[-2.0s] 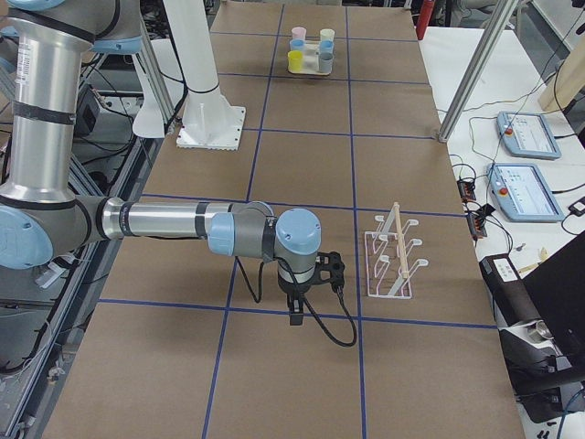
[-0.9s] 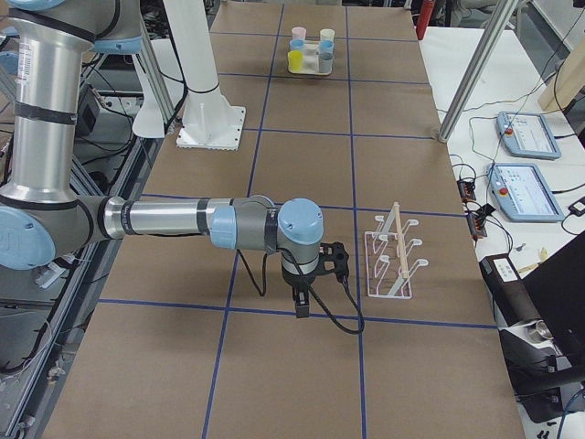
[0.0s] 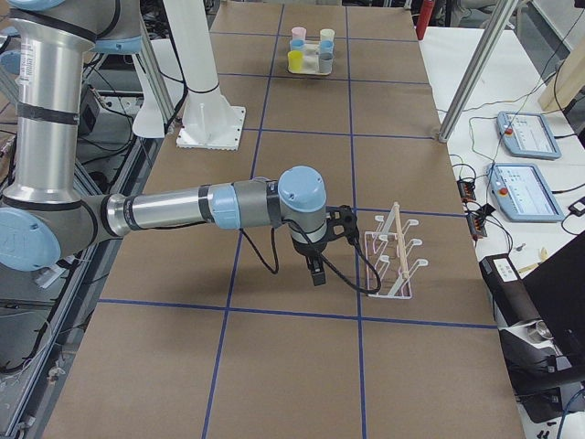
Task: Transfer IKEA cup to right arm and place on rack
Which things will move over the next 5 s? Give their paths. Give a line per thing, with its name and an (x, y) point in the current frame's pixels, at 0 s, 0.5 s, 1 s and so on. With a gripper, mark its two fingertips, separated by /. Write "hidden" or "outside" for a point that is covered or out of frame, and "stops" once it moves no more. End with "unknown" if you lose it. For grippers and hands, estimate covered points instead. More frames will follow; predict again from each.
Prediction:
cream white cup: (327, 37) (327, 37) (327, 37) (327, 37) (327, 37) (327, 37) (327, 37) (328, 37) (329, 36) (331, 35) (337, 28)
robot's left gripper: outside outside outside outside/(345, 7) (345, 12)/(336, 19) (341, 19)/(332, 26) (339, 24)/(331, 30) (336, 30)/(331, 34) (335, 32)/(331, 34) (333, 33)/(333, 33) (344, 21)/(344, 21)
robot's right gripper: (310, 248)/(318, 279) (326, 232)/(334, 262) (330, 215)/(340, 243) (325, 197)/(334, 223) (316, 176)/(321, 200) (314, 175)/(319, 198) (314, 176)/(320, 200) (315, 178)/(320, 201) (315, 178)/(320, 202) (316, 178)/(321, 202) (323, 168)/(329, 191)

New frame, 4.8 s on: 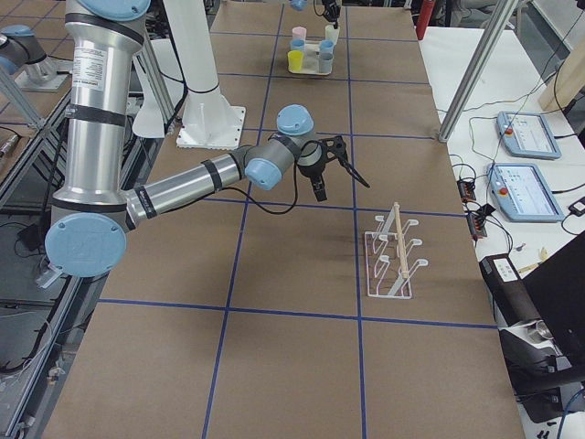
cream white cup: (332, 34) (349, 17) (351, 11) (350, 10) (345, 25) (340, 39) (335, 51) (331, 55) (326, 60) (325, 62) (325, 64)
robot's left gripper: (338, 28)/(338, 28) (355, 8)/(355, 9) outside (350, 7)/(350, 6) (339, 26)/(339, 25) (335, 45)/(335, 44) (332, 54)/(332, 53) (327, 59)/(328, 59) (324, 62)/(324, 62) stops
robot's right gripper: (319, 174)/(325, 198) (330, 154)/(341, 177) (337, 141)/(353, 160) (341, 119)/(360, 135) (342, 107)/(363, 117) (328, 88)/(349, 93) (318, 76)/(339, 79) stops

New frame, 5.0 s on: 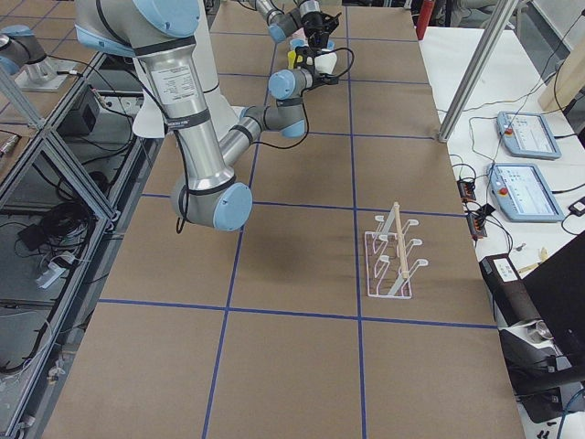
cream white cup: (324, 64) (325, 64) (325, 65) (326, 65) (327, 66) (330, 69) (345, 87) (362, 113) (377, 143) (393, 174) (405, 199)
robot's right gripper: (315, 74)/(336, 77) (314, 74)/(335, 77) (316, 74)/(335, 76) (319, 74)/(334, 76) (319, 76)/(335, 78) (321, 78)/(336, 80) (336, 95)/(350, 99) (352, 120)/(366, 124) (372, 159)/(390, 157) (391, 195)/(412, 187) (402, 211)/(423, 199)

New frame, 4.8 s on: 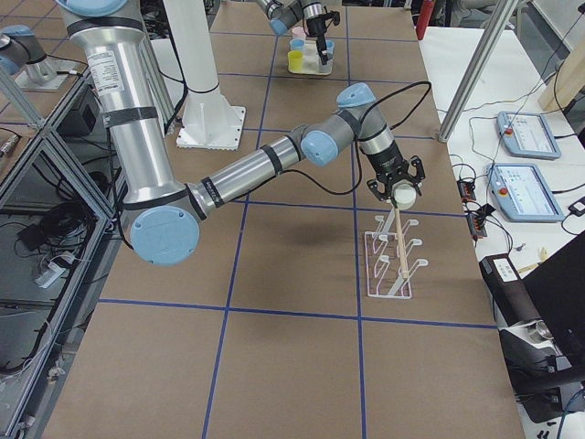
cream white cup: (403, 195) (410, 207) (416, 219) (422, 232) (424, 234) (422, 236) (419, 242) (415, 247) stops
robot's left gripper: (326, 65)/(327, 62) (326, 65)/(327, 61) (326, 65)/(327, 62) (326, 65)/(326, 62) (326, 65)/(326, 62) (326, 65)/(326, 62) (325, 65)/(326, 62) (325, 66)/(326, 63) (325, 65)/(326, 62) (327, 54)/(326, 52) (333, 32)/(327, 35)
robot's right gripper: (398, 207)/(419, 196) (411, 220)/(431, 207) (418, 235)/(438, 223) (420, 243)/(440, 231) (422, 242)/(441, 230) (420, 246)/(438, 234) (418, 247)/(436, 235) (414, 247)/(437, 233) (416, 240)/(439, 225) (405, 207)/(432, 193) (380, 173)/(407, 172)

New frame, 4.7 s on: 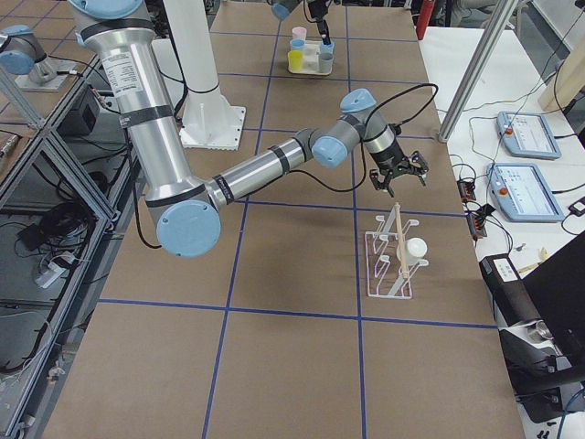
light blue cup: (326, 49) (326, 49) (326, 49) (326, 49) (326, 49) (326, 49) (326, 49) (327, 45) (328, 40) (330, 33) (332, 22)
robot's left gripper: (330, 44)/(327, 44) (334, 27)/(328, 33) (339, 29)/(333, 37) (338, 32)/(333, 40) (337, 33)/(331, 40) (335, 39)/(330, 44) (334, 42)/(331, 44) (332, 43)/(332, 43) (331, 40)/(331, 40) (336, 22)/(336, 22) (338, 9)/(338, 9)
robot's right gripper: (394, 194)/(423, 184) (371, 157)/(395, 161) (353, 139)/(372, 149) (350, 138)/(369, 149) (350, 138)/(368, 149) (349, 139)/(368, 150) (349, 140)/(368, 150) (349, 140)/(367, 150) (349, 139)/(367, 149) (347, 133)/(366, 142) (342, 121)/(362, 130)

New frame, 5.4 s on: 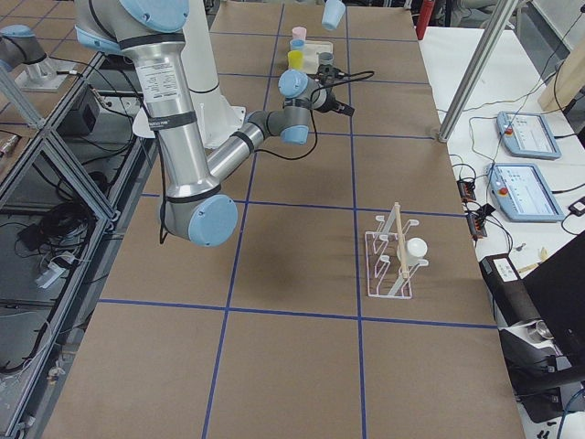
light blue cup: (334, 14) (330, 27) (326, 41) (322, 54) (320, 59) (320, 62) (320, 63) (321, 61) (324, 66) (333, 84) (343, 101)
robot's left gripper: (335, 14)/(335, 13) (328, 34)/(328, 34) (327, 49)/(327, 48) (323, 56)/(323, 55) (319, 60)/(319, 60) (320, 64)/(320, 63) (320, 64)/(320, 64) (320, 63)/(320, 63) (320, 62)/(325, 52) (327, 52)/(330, 43) (336, 45)/(334, 44)
robot's right gripper: (332, 107)/(351, 114) (320, 85)/(339, 90) (310, 77)/(330, 81) (309, 73)/(329, 76) (308, 72)/(328, 74) (308, 72)/(328, 74) (310, 70)/(327, 73) (313, 70)/(327, 72) (313, 71)/(328, 73) (317, 86)/(331, 88) (336, 111)/(350, 112)

